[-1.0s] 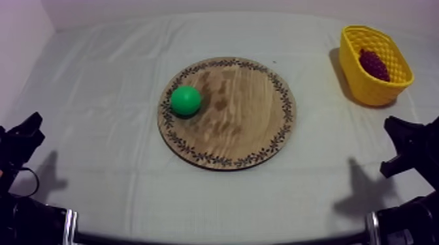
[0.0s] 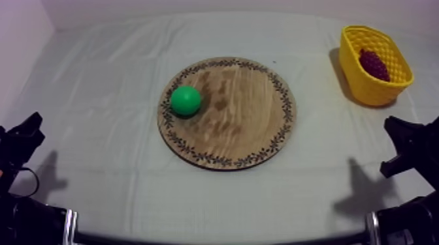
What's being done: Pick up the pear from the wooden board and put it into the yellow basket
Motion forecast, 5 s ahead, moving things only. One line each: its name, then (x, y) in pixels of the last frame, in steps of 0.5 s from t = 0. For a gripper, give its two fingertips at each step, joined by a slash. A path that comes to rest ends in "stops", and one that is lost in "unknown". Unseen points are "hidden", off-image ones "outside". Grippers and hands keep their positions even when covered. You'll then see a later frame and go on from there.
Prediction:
robot's right gripper: (390, 123)/(390, 123) (390, 123)/(391, 123) (402, 95)/(403, 94) (388, 20)/(389, 20) outside (213, 4)/(214, 4) (182, 42)/(182, 42) (185, 64)/(188, 63) (164, 74)/(212, 58) (168, 95)/(213, 78) (172, 105)/(213, 89)

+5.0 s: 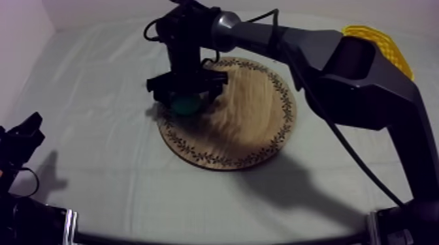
green toy pear: (185, 101) (191, 100) (235, 28) (327, 5) (382, 18) (376, 60) (372, 74) stops
robot's right gripper: (172, 105)/(213, 89) (179, 99)/(208, 88) (219, 32)/(251, 23) outside (372, 10)/(398, 8) (366, 56)/(392, 55) (365, 47)/(400, 47) (389, 31)/(424, 31) (396, 73)/(428, 68) (404, 113)/(417, 110) (407, 120)/(408, 120)

